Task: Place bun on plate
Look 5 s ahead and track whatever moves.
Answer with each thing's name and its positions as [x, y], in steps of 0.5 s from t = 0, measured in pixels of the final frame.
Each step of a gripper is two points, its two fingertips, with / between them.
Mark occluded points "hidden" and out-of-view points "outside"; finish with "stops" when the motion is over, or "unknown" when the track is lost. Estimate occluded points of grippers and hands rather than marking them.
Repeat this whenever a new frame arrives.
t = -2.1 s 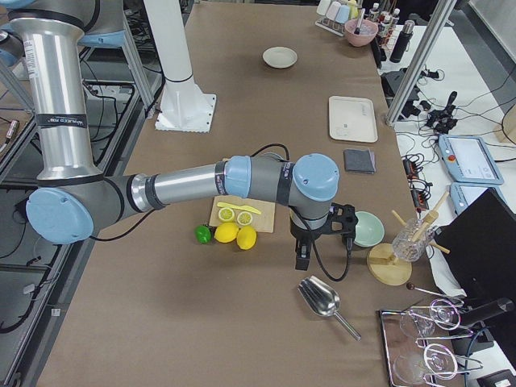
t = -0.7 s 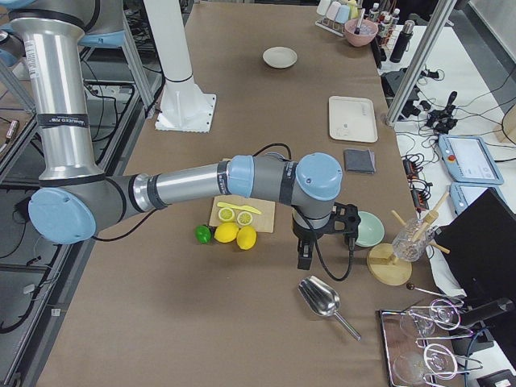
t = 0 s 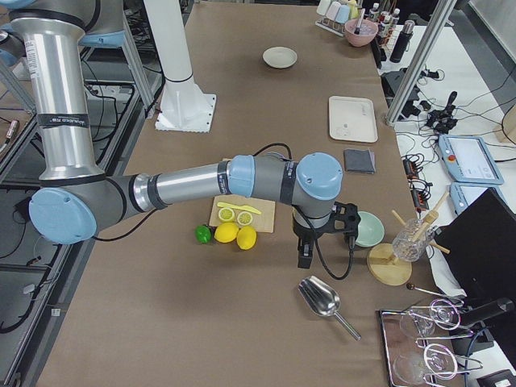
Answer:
round cream plate: [280, 57] [280, 57] [280, 57] [280, 57] [280, 57] [280, 57] [281, 63] [283, 68] [280, 76] [273, 86] [265, 97]
robot's left gripper: outside outside [296, 11]/[295, 17] [289, 33]/[286, 38] [285, 45]/[281, 49] [282, 50]/[281, 50] [285, 50]/[285, 50] [285, 55]/[285, 55] [278, 68]/[278, 68] [271, 80]/[271, 80] [267, 88]/[266, 88]
robot's right gripper: [305, 231]/[303, 262] [303, 226]/[302, 256] [302, 224]/[302, 254] [302, 223]/[302, 253] [301, 221]/[301, 250] [302, 219]/[302, 248] [304, 216]/[306, 244] [306, 214]/[308, 242] [306, 211]/[309, 240] stops

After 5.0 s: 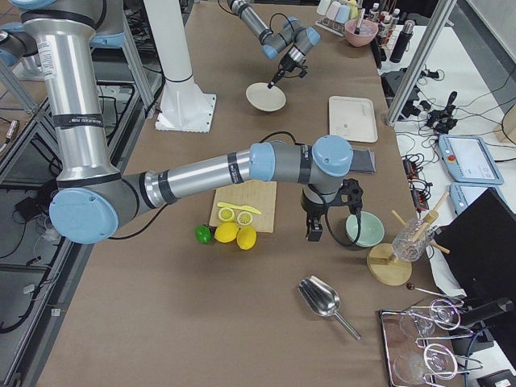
round cream plate: [265, 97] [261, 106] [260, 110] stops
robot's left gripper: [266, 88]/[266, 88] [263, 96]/[263, 97] [270, 92]/[267, 95] [286, 72]/[285, 75] [297, 53]/[294, 58] [300, 33]/[294, 37] [301, 14]/[294, 17] [301, 2]/[294, 6] stops
robot's right gripper: [307, 209]/[310, 237] [307, 208]/[310, 236] [308, 207]/[311, 235] [308, 206]/[311, 234] [312, 198]/[316, 224] [310, 189]/[314, 214] [299, 183]/[300, 206] [278, 177]/[279, 197] [258, 171]/[259, 189] [254, 165]/[253, 183] [250, 168]/[249, 183]

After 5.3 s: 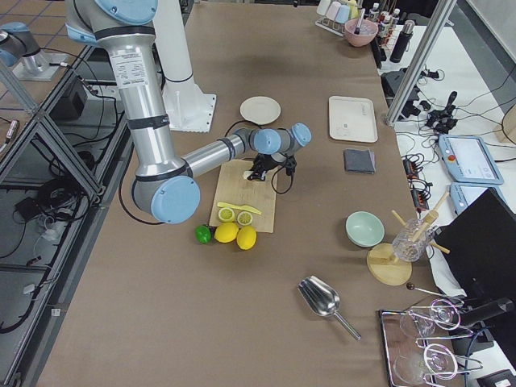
small pale bun: [251, 175] [259, 165] [264, 143] [266, 127] [266, 115] [263, 115] stops
robot's right gripper: [249, 173]/[249, 180] [256, 165]/[256, 167] [263, 141]/[263, 144] [263, 123]/[263, 125] [264, 115]/[264, 117] [265, 111]/[265, 114] [260, 110]/[260, 113] [255, 105]/[256, 114] [259, 96]/[260, 113] [281, 100]/[281, 118] [302, 131]/[304, 151]

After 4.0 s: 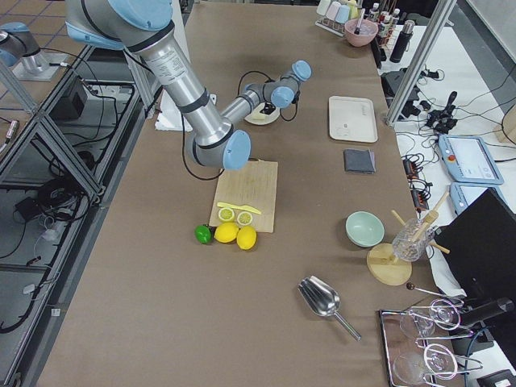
robot's left gripper: outside/[290, 3] outside/[291, 3] outside/[292, 1] outside outside/[304, 1] outside outside outside outside outside outside
robot's right gripper: [260, 96]/[261, 113] [283, 101]/[282, 119] [303, 134]/[305, 153] [309, 163]/[312, 184] [311, 174]/[314, 195] [326, 183]/[329, 206] [335, 194]/[336, 219] [333, 204]/[334, 231] [331, 199]/[333, 226] [327, 201]/[329, 227] [327, 202]/[328, 228]

